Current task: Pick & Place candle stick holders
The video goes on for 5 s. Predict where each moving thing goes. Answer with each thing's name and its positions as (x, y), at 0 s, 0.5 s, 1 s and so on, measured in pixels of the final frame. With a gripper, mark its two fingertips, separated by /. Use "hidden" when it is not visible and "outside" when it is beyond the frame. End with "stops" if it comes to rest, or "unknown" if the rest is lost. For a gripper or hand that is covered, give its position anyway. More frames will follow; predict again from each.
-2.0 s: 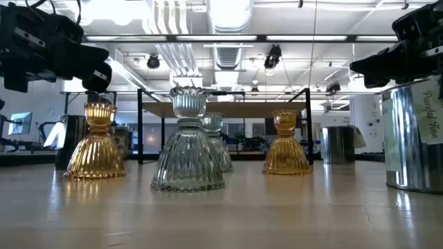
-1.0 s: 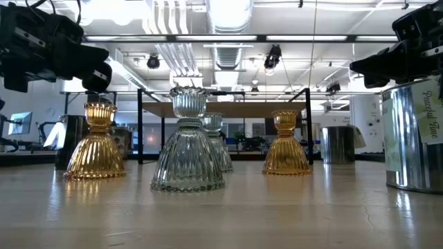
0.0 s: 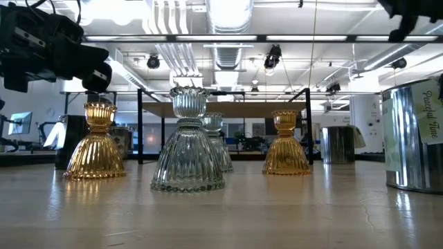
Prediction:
robot's right gripper: outside (361, 11)/(361, 11) (361, 22)/(361, 22) (347, 37)/(347, 37) (348, 62)/(348, 62) (337, 83)/(341, 85) (330, 113)/(340, 116) (331, 117)/(340, 117) (343, 129)/(350, 129) (344, 132)/(346, 132) (345, 130)/(345, 130)

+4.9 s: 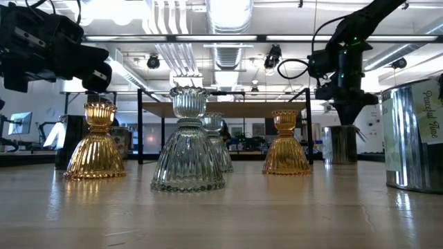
silver candle tin with green label and tag: (339, 145) (339, 136) (341, 124) (339, 112) (333, 95) (323, 73) (297, 62) (274, 77) (269, 92) stops
robot's right gripper: (344, 132)/(345, 132) (342, 118)/(342, 118) (346, 105)/(346, 105) (351, 102)/(351, 102) (348, 91)/(348, 91) (326, 58)/(326, 58) (298, 48)/(298, 48) (274, 64)/(274, 64) (271, 80)/(272, 80) (272, 84)/(272, 84) (273, 85)/(273, 85)

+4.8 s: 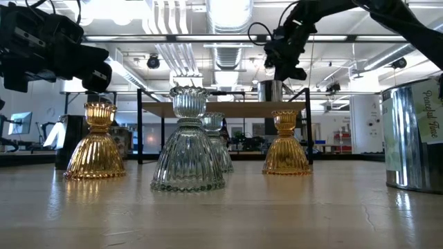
robot's right gripper: (274, 85)/(274, 85) (274, 85)/(274, 85) (273, 83)/(276, 86) (276, 52)/(281, 58) outside outside outside outside outside outside outside

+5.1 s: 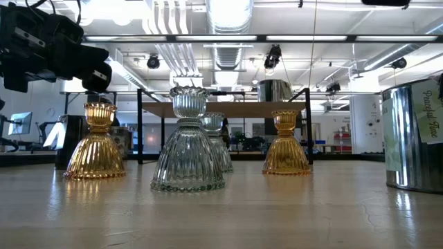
robot's left gripper: (110, 67)/(108, 66) (110, 67)/(108, 66) (110, 67)/(108, 66) (111, 62)/(109, 61) (131, 35)/(130, 34) (136, 30)/(136, 28) (108, 58)/(110, 56) (96, 95)/(98, 99) (111, 96)/(108, 99) (92, 109)/(101, 107) (97, 122)/(109, 122)
robot's right gripper: outside (428, 0)/(429, 1) (424, 3)/(430, 18) (352, 8)/(358, 21) (302, 13)/(306, 21) (299, 15)/(303, 22) (299, 25)/(302, 32) (299, 26)/(302, 32) (299, 26)/(302, 32) (298, 28)/(300, 33) (299, 30)/(301, 35)

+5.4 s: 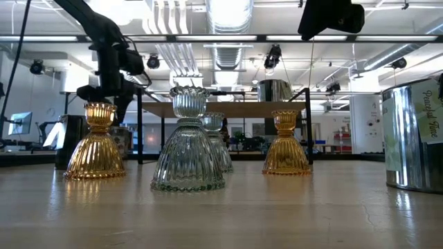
robot's left gripper: (104, 121)/(118, 121) (103, 126)/(117, 126) (106, 123)/(120, 122) (104, 124)/(118, 123) (103, 124)/(114, 123) (99, 124)/(109, 123) (101, 121)/(110, 121) (100, 121)/(105, 121) (103, 124)/(109, 124) (101, 130)/(106, 130) (109, 131)/(110, 131)
robot's right gripper: (301, 35)/(303, 39) (300, 34)/(303, 40) (301, 37)/(303, 41) (301, 37)/(304, 42) (303, 39)/(305, 43) (303, 40)/(306, 44) (305, 43)/(307, 47) (307, 45)/(309, 48) stops

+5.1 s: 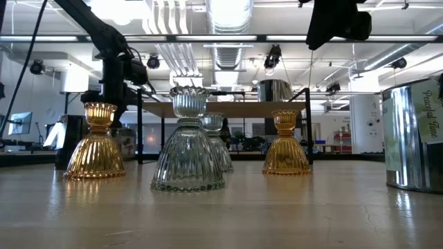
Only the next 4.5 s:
silver candle tin with beige patterned label: (120, 144) (119, 122) (130, 84) (160, 56) (197, 65) (207, 74) (210, 82) (212, 87) stops
robot's left gripper: (109, 129)/(109, 129) (108, 106)/(108, 106) (116, 68)/(116, 68) (150, 47)/(150, 47) (191, 59)/(191, 59) (197, 71)/(197, 71) (201, 80)/(201, 79) (206, 75)/(210, 72) (185, 32)/(192, 25) (169, 38)/(176, 29)

